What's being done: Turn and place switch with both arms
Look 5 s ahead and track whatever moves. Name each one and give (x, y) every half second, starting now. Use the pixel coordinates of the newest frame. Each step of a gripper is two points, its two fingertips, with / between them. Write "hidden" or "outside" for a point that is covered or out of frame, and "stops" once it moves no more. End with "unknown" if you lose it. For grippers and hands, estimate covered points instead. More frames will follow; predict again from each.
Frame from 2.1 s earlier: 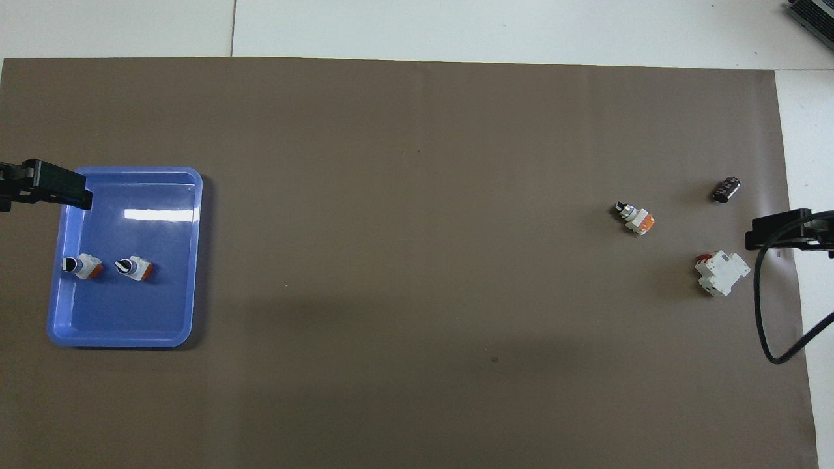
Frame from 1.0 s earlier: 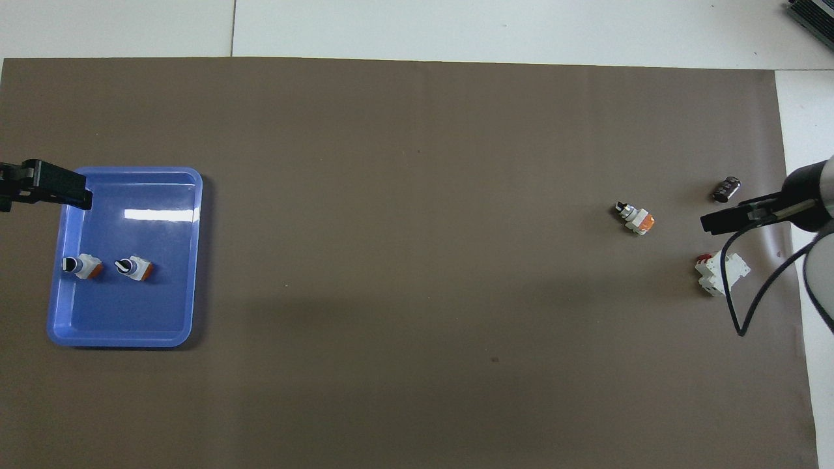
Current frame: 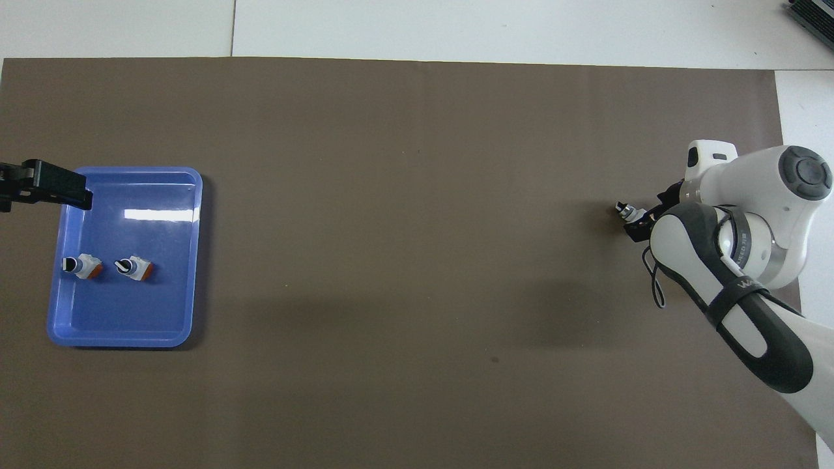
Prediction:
white and orange rotary switch: (635, 218) (635, 218) (635, 218) (630, 216) (538, 210) (446, 205) (356, 218) (319, 235) (305, 244) stops
robot's left gripper: (84, 200)/(8, 202) (84, 200)/(8, 202) (84, 200)/(8, 202) (84, 200)/(8, 202) (82, 200)/(6, 203) (61, 206)/outside (126, 222)/(72, 240) (202, 247)/(168, 271) (259, 226)/(237, 251) (275, 201)/(255, 223) (281, 221)/(265, 235)
robot's right gripper: (657, 200)/(626, 228) (652, 211)/(627, 236) (647, 212)/(626, 233) (637, 216)/(625, 231) (586, 179)/(581, 200) (446, 197)/(442, 221) (351, 208)/(343, 233) (327, 223)/(318, 249) (313, 233)/(304, 258) stops

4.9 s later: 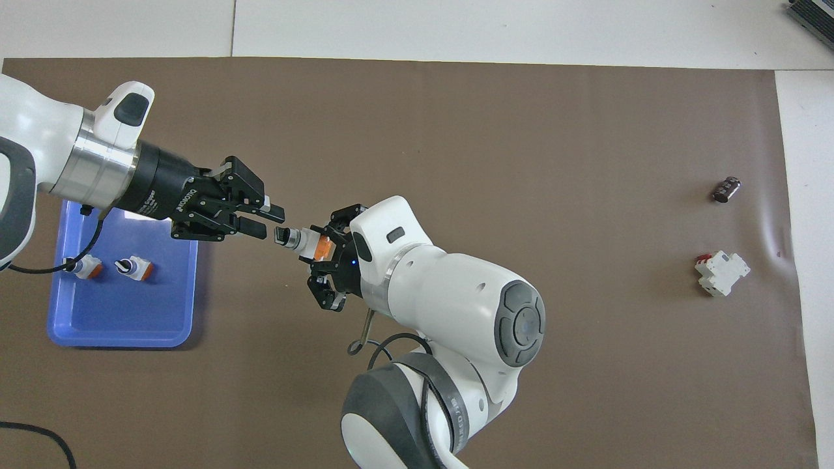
robot's left gripper: (281, 215)/(264, 231) (281, 226)/(267, 237) (283, 233)/(274, 240) (284, 235)/(279, 239) (284, 235)/(280, 238) (287, 233)/(283, 238) (290, 226)/(287, 233) (291, 225)/(289, 231) (286, 226)/(286, 233) stops

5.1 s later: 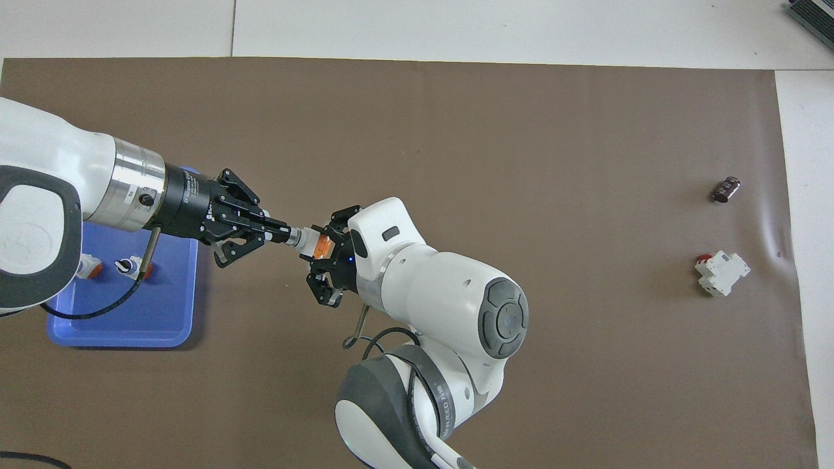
white and orange rotary switch: (305, 241) (295, 235) (269, 228) (180, 219) (122, 217) (106, 229) (109, 239) stops
robot's left gripper: (281, 229)/(282, 235) (268, 223)/(269, 228) (249, 219)/(250, 225) (157, 209)/(157, 215) (100, 210)/(99, 216) (79, 223)/(77, 228) (95, 234)/(92, 238) (99, 235)/(93, 245) (73, 212)/(55, 234) (113, 207)/(83, 223) (108, 211)/(71, 216)
robot's right gripper: (314, 230)/(304, 254) (316, 220)/(301, 255) (349, 189)/(322, 245) (496, 117)/(458, 162) (624, 94)/(579, 131) (719, 128)/(654, 148) outside/(784, 192) outside/(781, 223) outside/(794, 229) outside/(781, 227) outside/(779, 226)

